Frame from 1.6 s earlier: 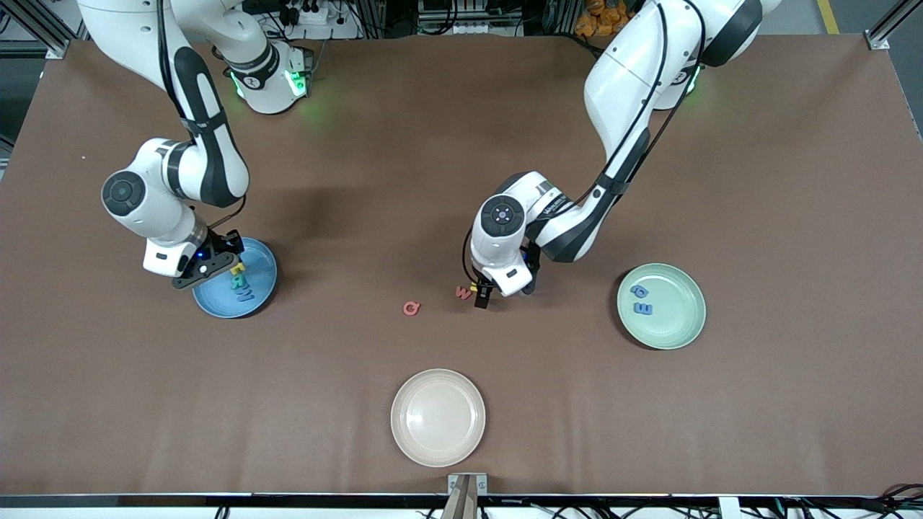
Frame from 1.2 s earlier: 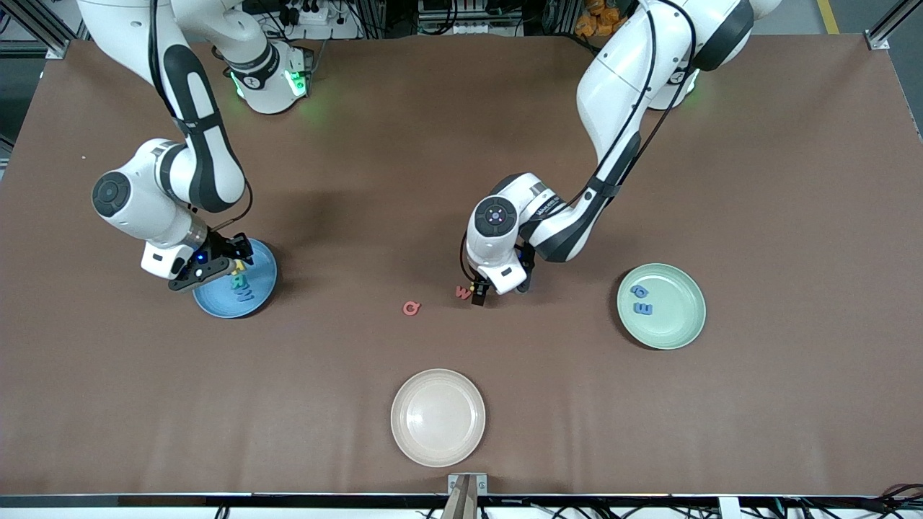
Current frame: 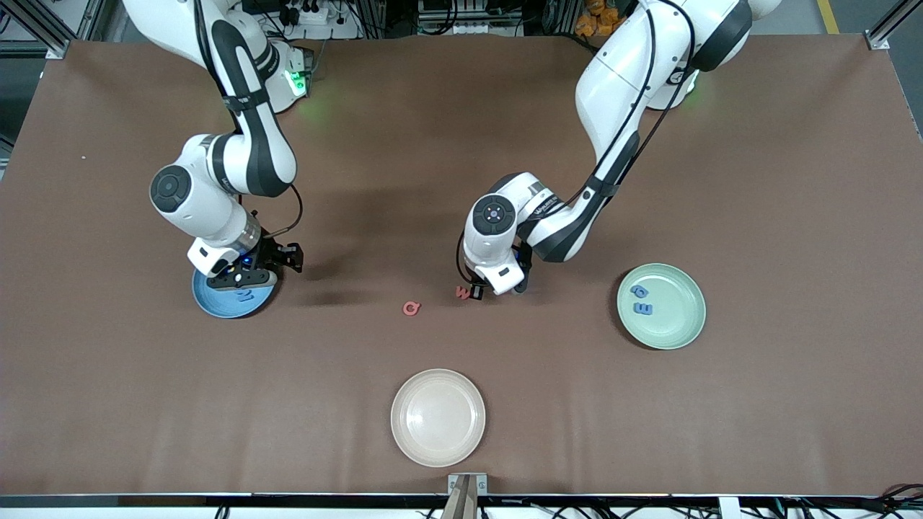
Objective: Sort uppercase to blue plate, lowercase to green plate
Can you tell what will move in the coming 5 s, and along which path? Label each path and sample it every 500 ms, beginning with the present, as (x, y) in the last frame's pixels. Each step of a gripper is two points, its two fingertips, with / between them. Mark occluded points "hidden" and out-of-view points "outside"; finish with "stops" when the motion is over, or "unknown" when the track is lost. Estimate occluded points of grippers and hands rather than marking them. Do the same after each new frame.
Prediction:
yellow lowercase letter: hidden hidden hidden (614, 309) (626, 303) (632, 300) hidden hidden (632, 300) hidden (632, 300)
robot's left gripper: (476, 290)/(479, 277) (487, 298)/(489, 288) (551, 323)/(553, 312) (619, 318)/(622, 307) (646, 302)/(655, 281) (636, 306)/(652, 271) (622, 305)/(640, 271) (616, 309)/(634, 275) (606, 308)/(625, 275) (592, 311)/(611, 278) (555, 308)/(573, 275)
robot's right gripper: (277, 271)/(299, 268) (300, 270)/(321, 269) (360, 274)/(384, 278) (380, 293)/(406, 299) (397, 297)/(422, 305) (402, 300)/(424, 307) (403, 303)/(422, 309) (405, 306)/(419, 310) (405, 307)/(419, 310) (399, 306)/(413, 309) (382, 303)/(396, 305)

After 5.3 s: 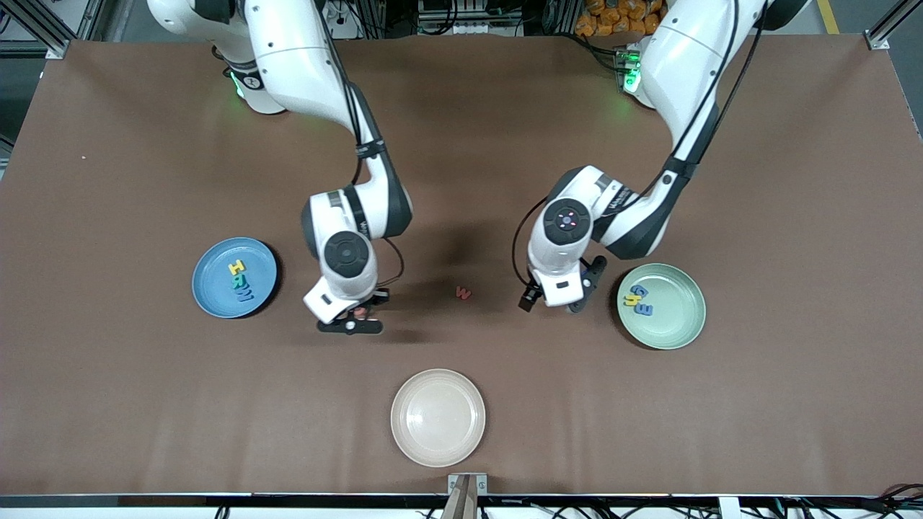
red letter Q: (361, 311) hidden hidden hidden (258, 280) stops
robot's left gripper: (529, 303)/(547, 270) (488, 300)/(506, 268) (465, 294)/(482, 263) (462, 296)/(478, 266) (461, 303)/(478, 273) stops
robot's right gripper: (348, 303)/(362, 304) (261, 297)/(276, 295) (227, 275)/(243, 271) (218, 274)/(245, 267) (185, 274)/(217, 269) (134, 275)/(170, 270) (97, 265)/(134, 258) (88, 259)/(126, 251) (83, 251)/(121, 242) (78, 243)/(117, 232) (61, 226)/(101, 216)

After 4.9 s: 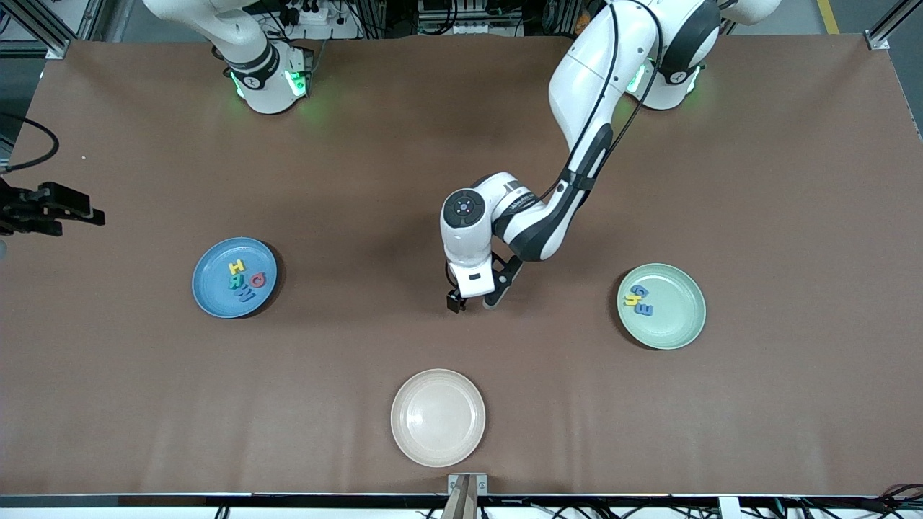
robot's left gripper: (462, 308)/(481, 278) (461, 307)/(481, 278) (459, 307)/(479, 279) (459, 304)/(477, 279) (461, 299)/(468, 289) (463, 297)/(470, 288) (493, 309)/(499, 299) (551, 323)/(557, 312) (626, 325)/(633, 313) (661, 320)/(671, 302) (672, 333)/(696, 297)
robot's right gripper: (64, 229)/(103, 219) (36, 206)/(84, 193) (31, 204)/(86, 191) (19, 218)/(74, 206) (28, 209)/(83, 195) (35, 208)/(90, 194) stops

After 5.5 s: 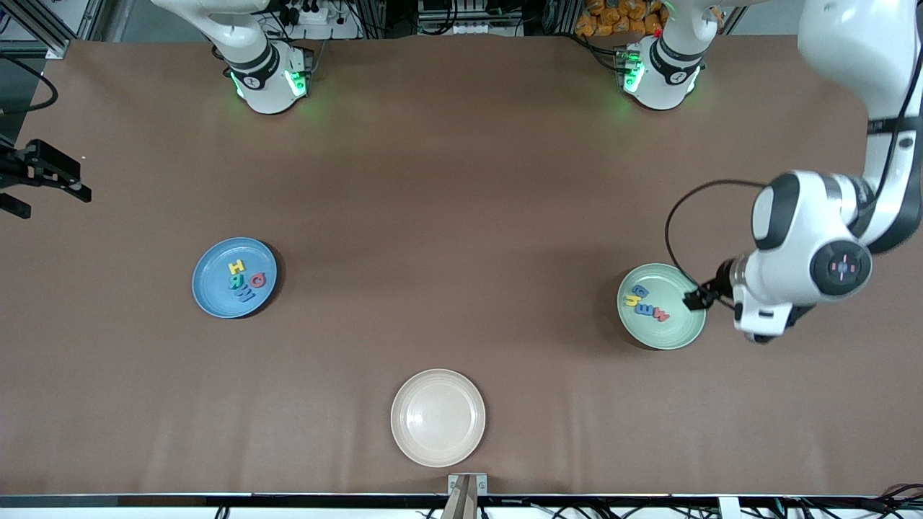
robot's left gripper: (690, 298)/(724, 270) (689, 250)/(726, 228) (734, 266)/(779, 252) (758, 244)/(813, 235) (764, 222)/(822, 213) (754, 218)/(812, 212) (759, 217)/(819, 210) (768, 209)/(827, 202) (789, 203)/(851, 202) stops
robot's right gripper: (33, 212)/(89, 197) (22, 190)/(81, 175) (21, 185)/(79, 170) (23, 183)/(82, 169) (24, 180)/(83, 167) (32, 179)/(91, 166) (30, 180)/(90, 167) (77, 204)/(126, 191) (91, 220)/(135, 206) (16, 191)/(83, 180) (1, 190)/(72, 179)

